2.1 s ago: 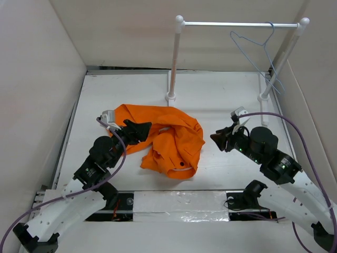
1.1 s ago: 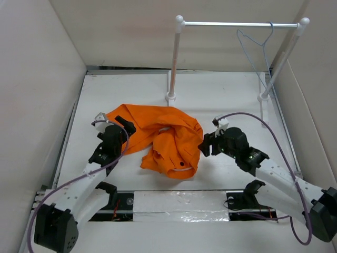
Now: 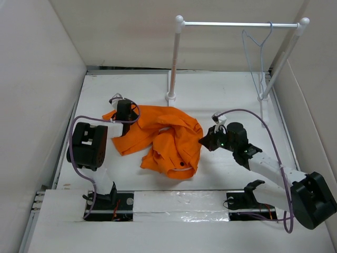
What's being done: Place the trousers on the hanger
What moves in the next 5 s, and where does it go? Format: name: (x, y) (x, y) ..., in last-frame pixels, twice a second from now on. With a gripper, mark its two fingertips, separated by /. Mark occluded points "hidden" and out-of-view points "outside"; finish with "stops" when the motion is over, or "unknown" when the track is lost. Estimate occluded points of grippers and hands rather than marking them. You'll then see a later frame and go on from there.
orange trousers: (161, 137) (161, 137) (164, 138) (171, 141) (175, 139) (177, 144) stops
robot's left gripper: (136, 115)/(137, 115) (136, 112)/(137, 111) (133, 109)/(134, 108) (96, 90)/(97, 89) (144, 64)/(146, 63) (157, 97)/(167, 95) (143, 113)/(153, 108) (104, 138)/(111, 126) (107, 141)/(115, 131) (105, 136)/(113, 126) (112, 131)/(113, 130)
robot's right gripper: (198, 140)/(198, 140) (195, 144)/(204, 139) (193, 144)/(193, 144) (225, 128)/(225, 128) (233, 117)/(233, 117) (242, 116)/(257, 120) (204, 125)/(204, 125) (193, 140)/(193, 140) (192, 142)/(192, 142) (192, 142)/(192, 142) (196, 139)/(197, 136)

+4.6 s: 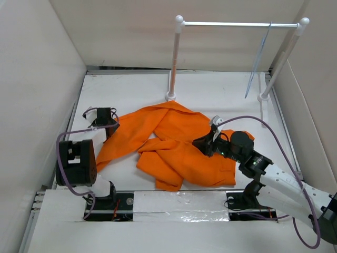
orange trousers: (179, 147) (179, 146) (179, 145) (179, 145) (178, 145) (178, 145) (178, 145) (178, 144) (178, 142) (172, 138) (167, 138)
robot's left gripper: (105, 136)/(114, 127) (111, 130)/(112, 128) (123, 101)/(127, 98) (108, 124)/(118, 114) (98, 147)/(102, 136) (96, 152)/(99, 141) (105, 159)/(108, 150) (105, 142)/(105, 140) (91, 93)/(92, 92) (70, 98)/(71, 97) (69, 109)/(73, 103)
robot's right gripper: (191, 143)/(192, 142) (198, 136)/(200, 133) (190, 137)/(193, 134) (190, 139)/(192, 137) (190, 139)/(190, 139) (190, 141)/(190, 141) (190, 141)/(190, 141) (191, 140)/(191, 140) (191, 141)/(191, 141) (192, 140)/(193, 139) (211, 132)/(211, 132)

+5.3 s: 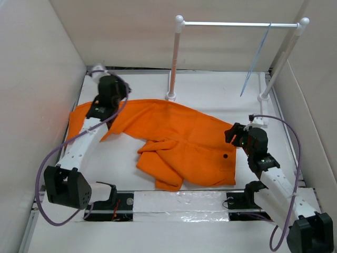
orange trousers: (163, 138) (163, 138) (167, 136) (172, 133) (177, 130) (179, 130) (178, 130) (175, 128) stops
robot's left gripper: (121, 88)/(126, 84) (152, 136)/(158, 134) (147, 146)/(154, 144) (151, 145)/(158, 143) (145, 147)/(153, 145) (161, 152)/(163, 152) (161, 150)/(164, 150) (160, 150)/(164, 149) (164, 158)/(170, 158) (173, 157)/(175, 157) (149, 140)/(150, 140)
robot's right gripper: (226, 131)/(236, 133) (232, 134)/(242, 139) (235, 135)/(235, 135) (256, 110)/(256, 110) (236, 121)/(238, 122) (185, 167)/(192, 161) (189, 166)/(189, 166) (211, 112)/(211, 112) (212, 130)/(216, 129) (211, 125)/(219, 124) (215, 127)/(223, 126)

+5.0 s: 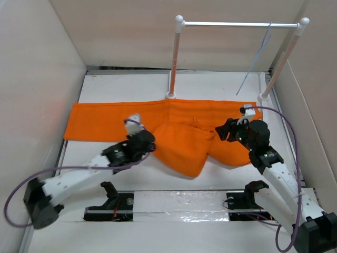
orange trousers: (174, 129) (169, 130) (168, 127) (165, 130) (162, 132) (162, 132) (162, 132) (163, 130) (164, 132) (164, 133) (166, 130)
robot's left gripper: (148, 140)/(150, 140) (112, 135)/(114, 134) (82, 129)/(84, 128) (59, 131)/(61, 128) (101, 125)/(108, 119) (154, 154)/(163, 153) (158, 157)/(162, 157) (154, 145)/(156, 145) (147, 149)/(155, 149) (118, 144)/(125, 136) (112, 145)/(117, 138)
robot's right gripper: (215, 128)/(223, 126) (207, 132)/(214, 129) (202, 134)/(207, 131) (205, 138)/(205, 138) (189, 160)/(198, 153) (190, 154)/(195, 151) (194, 150)/(194, 150) (201, 143)/(201, 143) (200, 153)/(209, 149) (192, 151)/(194, 149) (182, 156)/(186, 152)

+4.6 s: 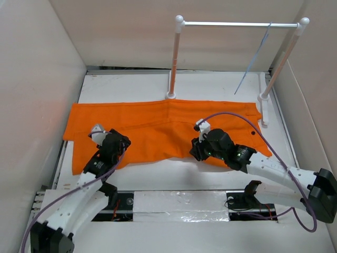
orange trousers: (164, 133) (167, 130) (169, 127) (170, 125) (170, 125) (170, 125) (171, 125) (172, 125) (170, 129) stops
robot's left gripper: (119, 145)/(126, 138) (113, 144)/(117, 137) (117, 126)/(121, 120) (100, 116)/(102, 113) (75, 147)/(78, 138) (80, 148)/(82, 140) (82, 140)/(82, 139) (90, 112)/(91, 110) (82, 117)/(83, 116) (71, 122)/(73, 121) (89, 126)/(91, 125)
robot's right gripper: (190, 151)/(193, 148) (182, 155)/(186, 152) (182, 146)/(186, 143) (186, 144)/(186, 144) (195, 141)/(195, 141) (192, 144)/(192, 144) (192, 143)/(192, 143) (215, 140)/(215, 140) (240, 144)/(245, 147) (250, 143)/(253, 147) (261, 134)/(268, 142)

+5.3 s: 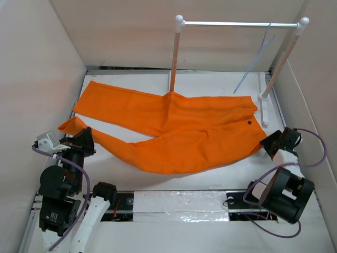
orange trousers: (169, 130) (169, 130) (175, 131) (175, 135) (181, 131) (180, 123) (177, 119) (174, 117) stops
robot's left gripper: (88, 127)/(90, 126) (89, 127)/(90, 126) (83, 127)/(85, 126) (66, 128)/(68, 127) (94, 113)/(96, 112) (79, 114)/(80, 112) (77, 97)/(78, 96) (78, 94)/(80, 92) (77, 106)/(86, 98) (86, 130)/(99, 119) (92, 133)/(104, 122)
robot's right gripper: (263, 142)/(268, 149) (261, 142)/(261, 143) (279, 138)/(279, 138) (283, 146)/(283, 146) (285, 135)/(285, 135) (283, 115)/(283, 115) (276, 107)/(276, 107) (267, 99)/(273, 104) (260, 107)/(264, 111) (243, 133)/(250, 139) (207, 139)/(217, 143)

